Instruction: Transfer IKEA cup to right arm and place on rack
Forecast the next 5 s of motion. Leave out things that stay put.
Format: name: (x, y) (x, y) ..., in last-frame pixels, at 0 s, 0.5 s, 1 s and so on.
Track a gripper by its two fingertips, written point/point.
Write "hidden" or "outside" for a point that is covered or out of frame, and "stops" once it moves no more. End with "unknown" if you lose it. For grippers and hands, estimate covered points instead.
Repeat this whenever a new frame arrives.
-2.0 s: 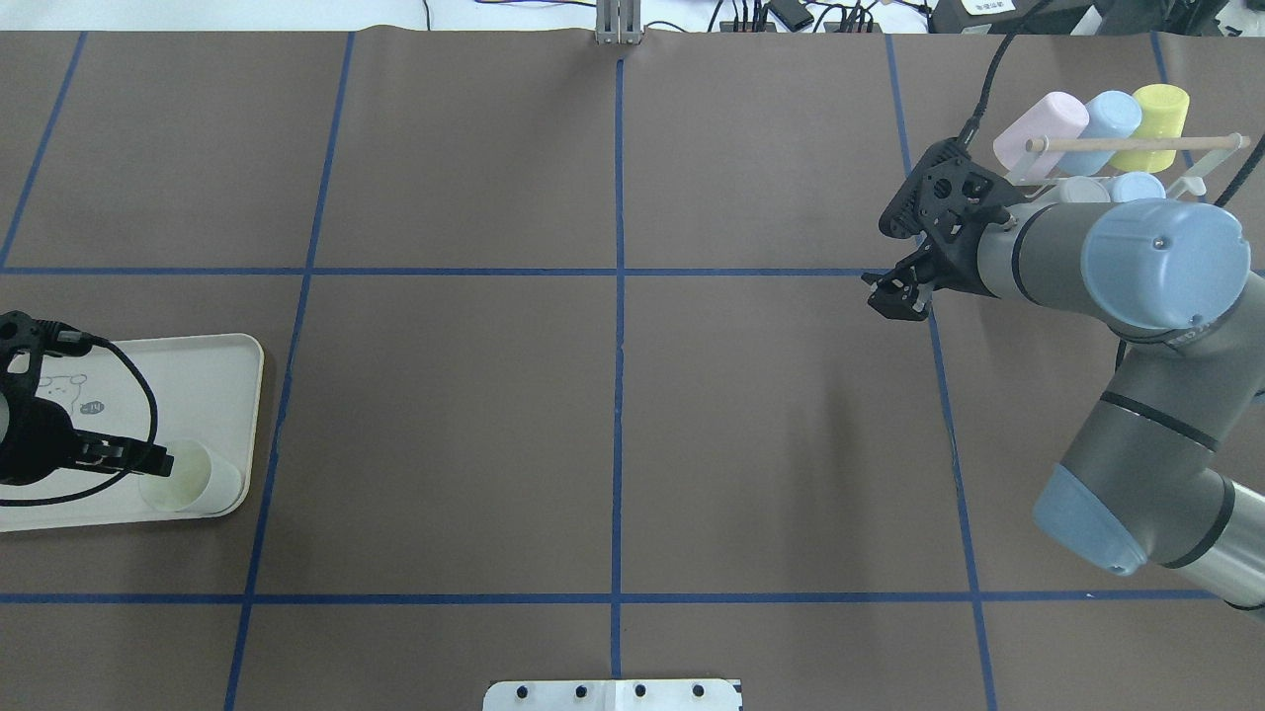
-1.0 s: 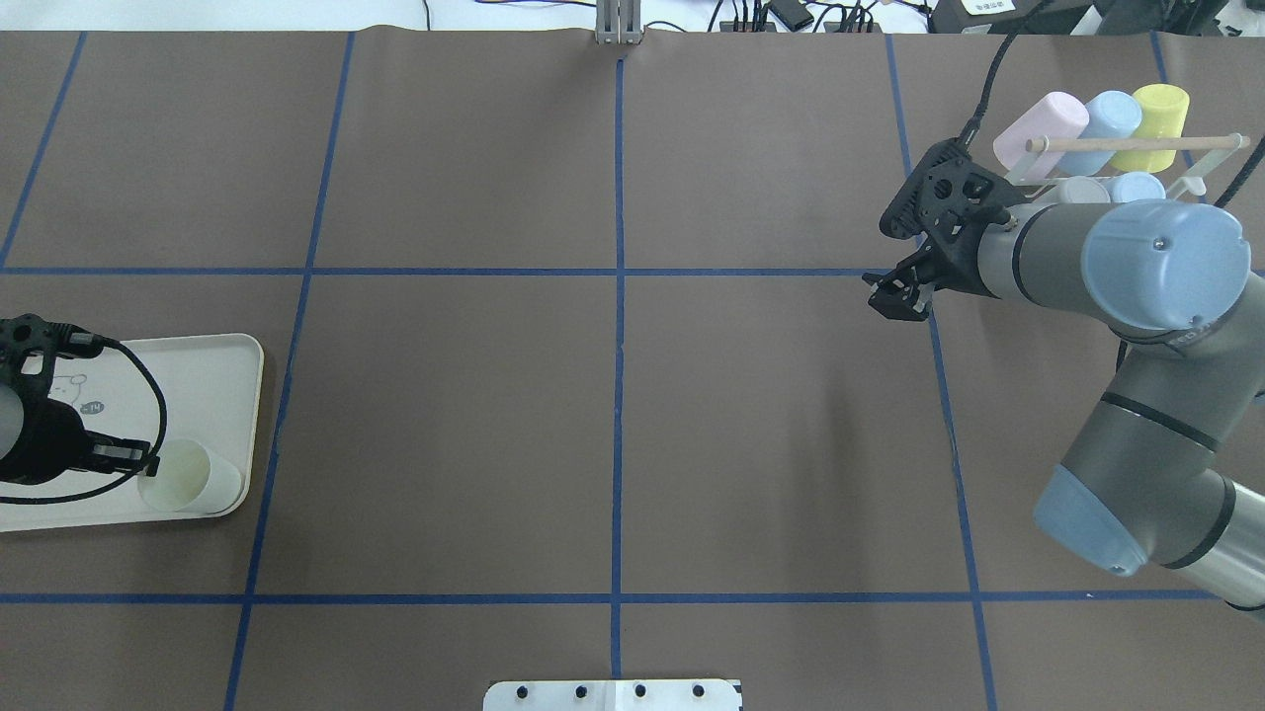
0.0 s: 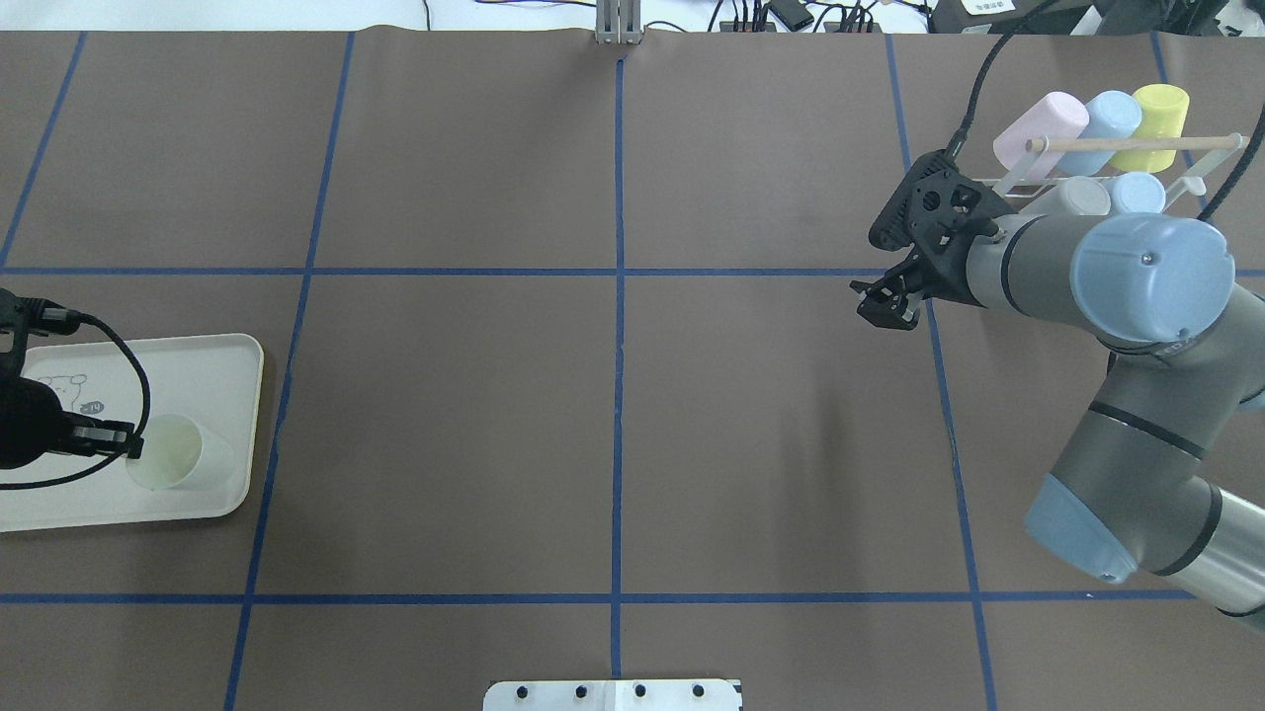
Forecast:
white plastic cup: (170, 450) (210, 407) (364, 344) (437, 353) (458, 350) (487, 352) (523, 376) (547, 401) (566, 422) stops
robot's left gripper: (136, 443)/(137, 443) (185, 371)/(187, 371) (309, 336)/(311, 335) (380, 346)/(381, 346) (406, 342)/(407, 342) (430, 343)/(431, 343) (471, 374)/(472, 373) (491, 396)/(493, 395) (514, 418)/(515, 418) stops
robot's right gripper: (859, 287)/(904, 219) (800, 313)/(843, 245) (664, 372)/(709, 307) (605, 426)/(650, 357) (584, 461)/(622, 384) (578, 473)/(613, 390) (571, 479)/(605, 395) (563, 480)/(598, 395) (563, 479)/(598, 394) (562, 476)/(593, 400) (563, 471)/(587, 411)

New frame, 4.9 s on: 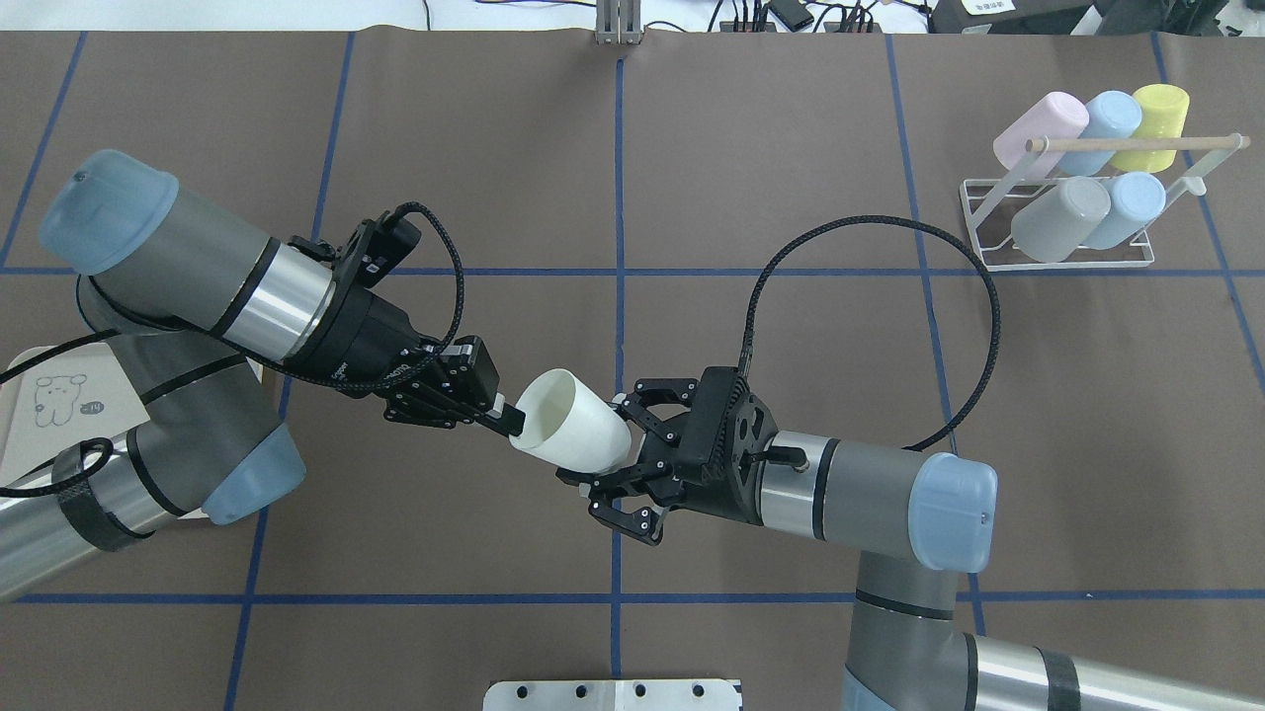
white plastic cup: (573, 423) (573, 423) (600, 387) (646, 349) hidden hidden hidden hidden hidden (1238, 160) (1231, 168)
robot's left gripper: (517, 424)/(518, 423) (501, 426)/(527, 413) (454, 398)/(512, 365) (418, 346)/(479, 312) (344, 271)/(420, 258) (149, 204)/(237, 227) (49, 184)/(130, 212) outside/(69, 211) outside/(58, 210) stops
robot's right gripper: (563, 471)/(587, 411) (565, 471)/(589, 411) (591, 436)/(616, 380) (648, 391)/(670, 336) (750, 335)/(763, 273) (883, 272)/(881, 206) (1126, 189)/(1096, 126) outside/(1245, 92) outside outside outside/(1263, 117)

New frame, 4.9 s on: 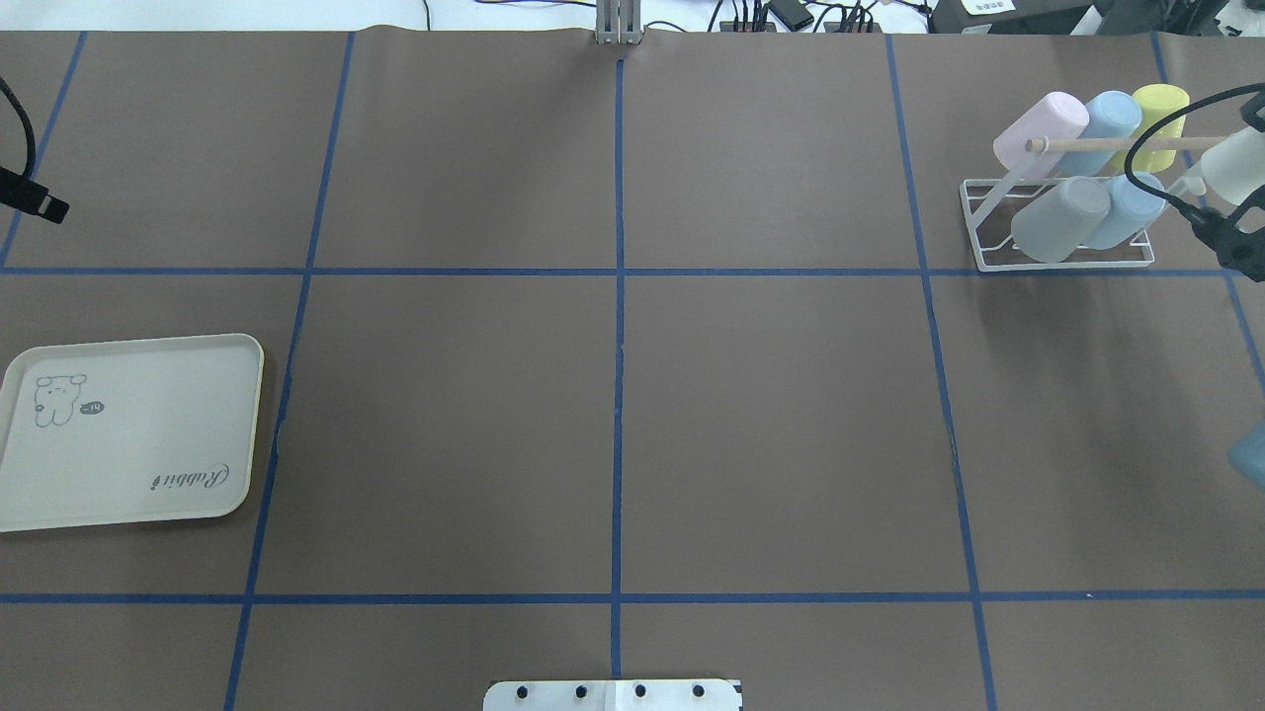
white plastic cup: (1233, 166) (1219, 180) (1216, 183) (1213, 186) (1210, 188) (1207, 190) (1196, 196) (1180, 205) stops
robot's right gripper: outside outside/(1242, 128) outside/(1241, 130) outside/(1236, 132) outside/(1236, 131) outside/(1233, 134) outside/(1228, 135) outside/(1223, 135) outside/(1207, 124) outside/(1220, 86) outside

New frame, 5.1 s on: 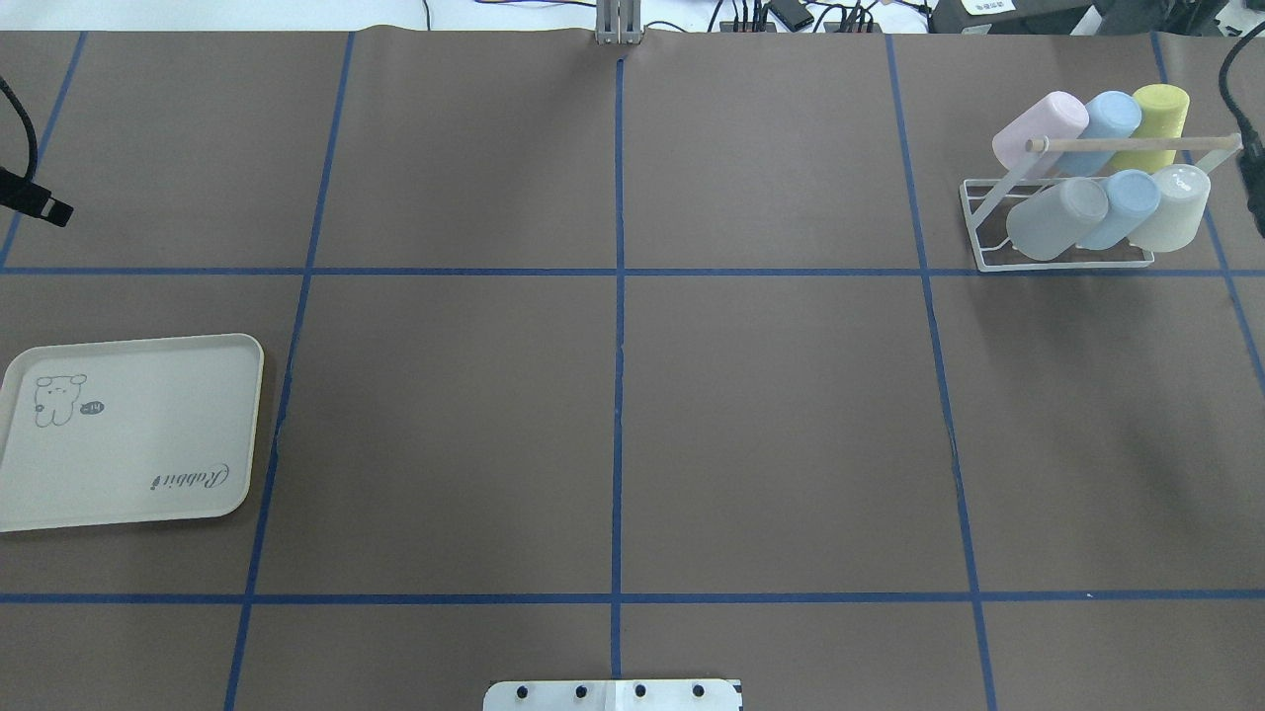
robot's left gripper: outside/(61, 214) outside/(62, 214) outside/(61, 214) outside/(59, 215) outside/(12, 189) outside outside outside outside outside outside

